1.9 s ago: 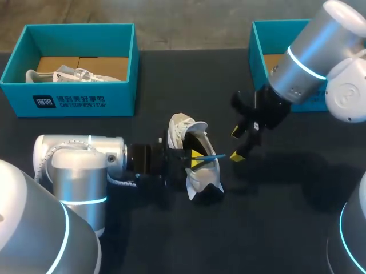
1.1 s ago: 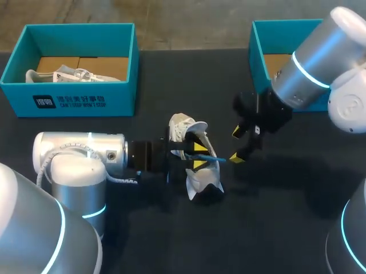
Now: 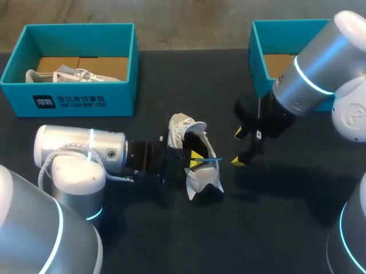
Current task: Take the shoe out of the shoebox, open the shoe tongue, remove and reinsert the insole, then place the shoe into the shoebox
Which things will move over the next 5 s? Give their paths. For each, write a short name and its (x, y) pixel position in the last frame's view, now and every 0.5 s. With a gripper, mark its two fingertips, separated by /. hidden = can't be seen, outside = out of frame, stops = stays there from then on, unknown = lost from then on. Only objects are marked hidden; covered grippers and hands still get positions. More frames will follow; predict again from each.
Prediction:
robot's left gripper: (202, 159)/(202, 160) (207, 151)/(206, 163) (204, 158)/(204, 159) (199, 160)/(199, 161) (204, 152)/(202, 163) (201, 161)/(201, 162) (196, 161)/(196, 163) (198, 149)/(195, 163) (193, 151)/(192, 154) (188, 145)/(188, 146) (191, 143)/(191, 144)
robot's right gripper: (236, 163)/(238, 139) (237, 162)/(240, 138) (238, 163)/(241, 139) (239, 164)/(242, 140) (239, 163)/(242, 139) (238, 164)/(242, 140) (237, 165)/(241, 141) (236, 164)/(239, 140) (234, 163)/(238, 139) (241, 158)/(246, 135) (253, 153)/(256, 131)

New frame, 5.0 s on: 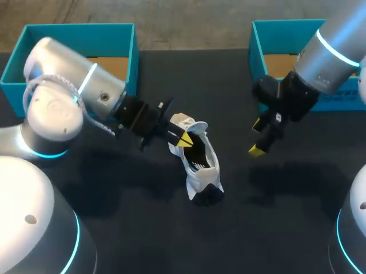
robot's left gripper: (191, 143)/(191, 144) (191, 133)/(191, 133) (192, 131)/(191, 132) (188, 136)/(188, 136) (190, 143)/(189, 143) (191, 147)/(190, 147) (196, 155)/(195, 155) (193, 164)/(192, 164) (197, 169)/(196, 169) (196, 163)/(196, 163) (201, 168)/(201, 168)
robot's right gripper: (253, 153)/(256, 131) (258, 144)/(261, 123) (259, 145)/(262, 124) (268, 137)/(272, 116) (298, 124)/(301, 102) (322, 111)/(325, 88) (329, 111)/(332, 87) stops

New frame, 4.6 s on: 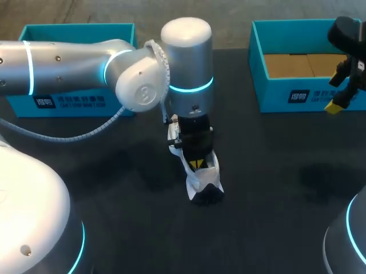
robot's left gripper: (196, 165)/(196, 165) (202, 167)/(202, 168) (197, 174)/(197, 174) (207, 176)/(206, 176) (203, 171)/(203, 171) (204, 171)/(203, 171) (199, 151)/(199, 151) (196, 148)/(190, 151) (209, 145)/(184, 156) (208, 141)/(180, 152) (206, 131)/(178, 142)

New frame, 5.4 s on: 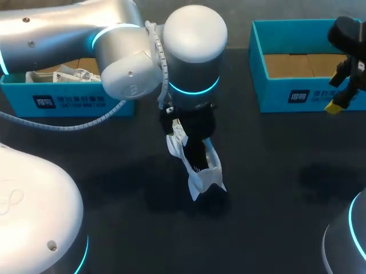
robot's left gripper: (201, 120)/(172, 132) (191, 114)/(175, 121) (198, 122)/(185, 126) (199, 137)/(186, 140) (195, 131)/(182, 135) (201, 144)/(189, 147) (201, 141)/(189, 145) (203, 137)/(191, 141) (198, 135)/(186, 139) (203, 138)/(191, 142) (201, 127)/(181, 139)

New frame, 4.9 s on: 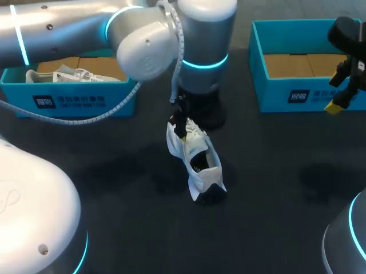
white sneaker with black heel: (196, 160) (196, 160) (196, 160) (196, 160) (196, 160) (196, 160) (196, 160) (196, 159) (196, 152) (193, 138) (190, 122)
black and blue insole: (196, 159) (196, 159) (196, 159) (196, 159) (196, 159) (196, 159) (196, 159) (196, 158) (196, 153) (194, 139) (191, 124)
robot's left gripper: (200, 129)/(184, 139) (201, 125)/(177, 141) (199, 122)/(183, 144) (199, 129)/(198, 155) (195, 153)/(208, 179) (203, 165)/(217, 190) (206, 176)/(219, 201) (206, 180)/(214, 199) (208, 189)/(210, 194) (207, 183)/(208, 187) (203, 158)/(205, 163)

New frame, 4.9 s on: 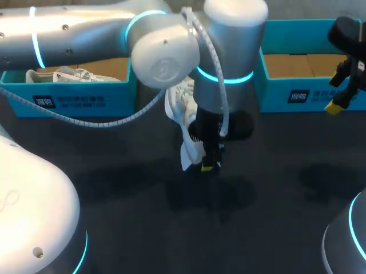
white sneaker with black heel: (192, 126) (183, 106) (172, 88) (159, 75) (130, 54) (97, 34) (69, 17) (55, 8) (48, 3) stops
black and blue insole: (193, 128) (184, 109) (178, 97) hidden hidden hidden hidden hidden hidden hidden hidden
robot's left gripper: (204, 164)/(206, 169) (195, 139)/(197, 144) (193, 137)/(195, 142) (173, 120)/(174, 124) (127, 85)/(127, 89) (84, 62)/(83, 65) (58, 38)/(57, 41) (43, 29)/(42, 32) (31, 25)/(30, 28) (30, 25)/(29, 27) (24, 25)/(22, 27)

